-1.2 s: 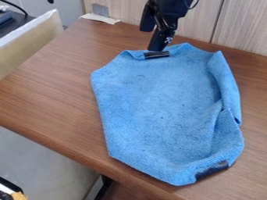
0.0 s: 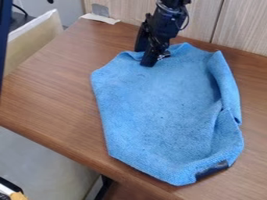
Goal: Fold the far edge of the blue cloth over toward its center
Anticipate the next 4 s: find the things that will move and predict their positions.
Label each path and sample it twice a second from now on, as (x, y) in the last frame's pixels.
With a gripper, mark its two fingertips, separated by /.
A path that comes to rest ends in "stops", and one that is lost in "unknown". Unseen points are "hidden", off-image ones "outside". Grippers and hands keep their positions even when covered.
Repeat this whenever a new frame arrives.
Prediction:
blue cloth: (168, 111) (165, 105) (164, 101) (166, 100) (169, 108) (169, 116) stops
black robot gripper: (140, 51)/(147, 66) (140, 50)/(143, 58) (143, 48)/(146, 52) (154, 46)/(156, 50) (159, 69)/(161, 74) (155, 99)/(157, 104) (154, 97)/(158, 110) (154, 86)/(160, 109) (154, 80)/(162, 109)

